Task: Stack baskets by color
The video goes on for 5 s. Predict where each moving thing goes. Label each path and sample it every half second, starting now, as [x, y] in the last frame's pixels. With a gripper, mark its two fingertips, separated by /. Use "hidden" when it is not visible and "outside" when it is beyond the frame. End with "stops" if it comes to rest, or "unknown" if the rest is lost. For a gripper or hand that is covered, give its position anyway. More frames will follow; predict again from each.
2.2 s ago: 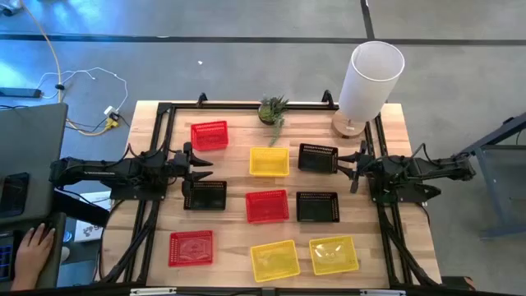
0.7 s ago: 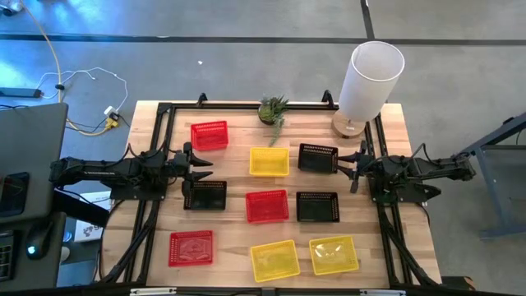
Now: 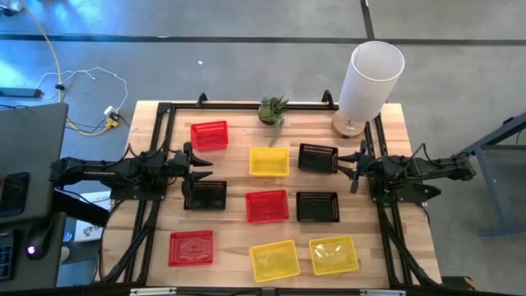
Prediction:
red plastic basket: [210, 136] [210, 136] [210, 136] [210, 136] [210, 136] [210, 136] [210, 136] [210, 136] [209, 136] [210, 140] [220, 145]
robot's left gripper: [213, 166]/[213, 173] [213, 166]/[213, 173] [213, 166]/[213, 173] [211, 154]/[212, 162] [211, 139]/[214, 146] [211, 138]/[213, 145] [210, 141]/[212, 148] [209, 142]/[211, 149] [208, 149]/[209, 149] [211, 153]/[211, 153] [218, 161]/[218, 161]

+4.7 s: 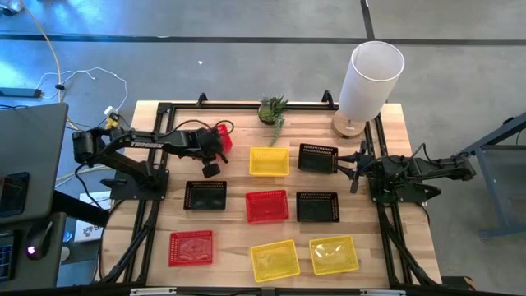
red plastic basket: [213, 142] [224, 147] [238, 166] [244, 164] [254, 169] [263, 187] [265, 198] [263, 199] stops
robot's left gripper: [214, 156]/[214, 156] [227, 164]/[227, 164] [240, 184]/[240, 184] [246, 184]/[246, 184] [255, 185]/[255, 185] [262, 207]/[262, 207] [263, 216]/[263, 216] [261, 214]/[261, 214] [260, 214]/[260, 214] [260, 212]/[260, 215] [259, 220]/[258, 225]

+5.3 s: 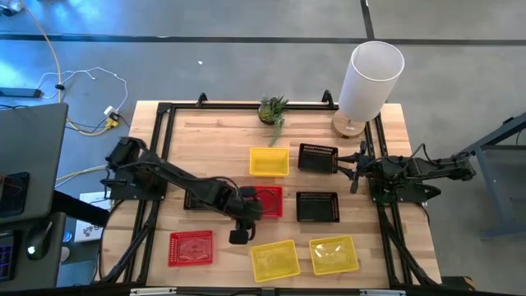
robot's left gripper: [256, 218]/[255, 224] [237, 204]/[236, 209] [222, 200]/[222, 205] [214, 204]/[213, 209] stops
robot's right gripper: [333, 165]/[334, 159] [332, 165]/[334, 159] [332, 165]/[334, 159] [332, 166]/[333, 161] [332, 167]/[332, 163] [331, 167]/[331, 162] [318, 174]/[319, 169] [306, 188]/[307, 183] [308, 197]/[308, 191] [311, 199]/[312, 193] [311, 199]/[312, 193]

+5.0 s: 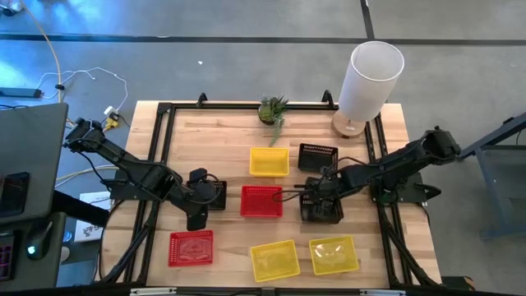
black plastic basket: [321, 208] [319, 211] [317, 210] [315, 200] [316, 182] [320, 163] [321, 159] [322, 155] [323, 153] [323, 155] [320, 157]
robot's right gripper: [311, 199]/[312, 193] [315, 199]/[316, 193] [318, 198]/[318, 197] [317, 188]/[317, 188] [314, 165]/[314, 165] [318, 149]/[318, 149] [322, 138]/[322, 138] [323, 141]/[323, 141] [322, 142]/[322, 142] [321, 144]/[321, 144] [321, 146]/[321, 143]

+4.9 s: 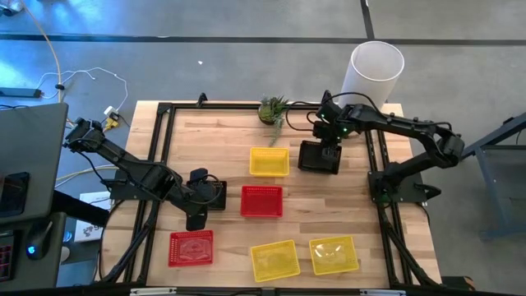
robot's left gripper: [216, 201]/[216, 206] [216, 201]/[216, 206] [216, 201]/[216, 206] [216, 201]/[216, 206] [216, 201]/[216, 206] [216, 201]/[216, 206] [216, 201]/[216, 206] [215, 201]/[215, 206] [205, 202]/[205, 210] [201, 205]/[201, 212] [201, 205]/[201, 211]
robot's right gripper: [321, 146]/[321, 143] [321, 145]/[322, 142] [320, 148]/[321, 145] [321, 146]/[321, 146] [324, 146]/[324, 146] [325, 149]/[325, 149] [325, 150]/[327, 146] [322, 157]/[324, 153] [312, 169]/[314, 164] [307, 168]/[309, 164] [306, 168]/[308, 163]

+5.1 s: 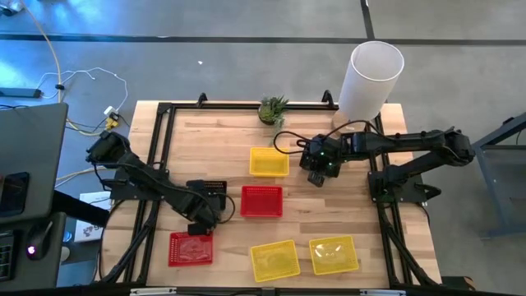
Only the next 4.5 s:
black plastic basket: [205, 196] [208, 194] [213, 193] [221, 190] [224, 182] [226, 174] [224, 178] stops
robot's left gripper: [202, 206]/[202, 211] [204, 208]/[204, 208] [207, 208]/[207, 208] [217, 204]/[217, 204] [214, 193]/[214, 193] [218, 184]/[218, 184] [212, 187]/[212, 187] stops
robot's right gripper: [306, 168]/[308, 163] [301, 166]/[303, 161] [290, 163]/[292, 159] [282, 164]/[282, 159] [284, 154]/[286, 149] [279, 153]/[281, 148] [268, 159]/[269, 154] [250, 166]/[254, 158] [246, 177]/[249, 169] [244, 178]/[248, 170]

